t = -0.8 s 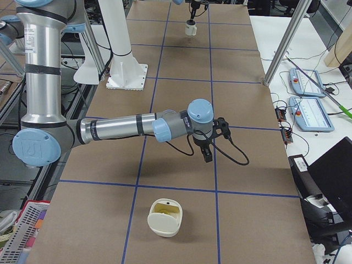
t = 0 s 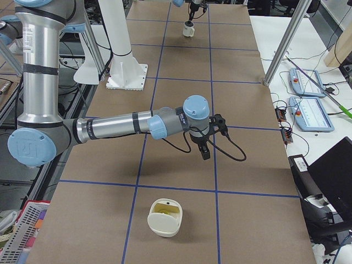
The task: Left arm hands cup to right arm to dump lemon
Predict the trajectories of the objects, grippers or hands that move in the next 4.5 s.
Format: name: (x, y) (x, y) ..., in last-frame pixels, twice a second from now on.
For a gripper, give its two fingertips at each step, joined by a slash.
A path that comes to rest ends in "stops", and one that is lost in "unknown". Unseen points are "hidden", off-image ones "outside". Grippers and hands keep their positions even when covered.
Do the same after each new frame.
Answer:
robot's left gripper: (188, 25)/(188, 26) (189, 24)/(189, 26) (194, 16)/(193, 21) (198, 4)/(197, 8) outside/(194, 3) stops
robot's right gripper: (198, 140)/(205, 157) (199, 139)/(206, 155) (199, 139)/(206, 155) (198, 143)/(204, 161) (188, 155)/(194, 173) (187, 156)/(193, 174) (189, 155)/(195, 173) stops

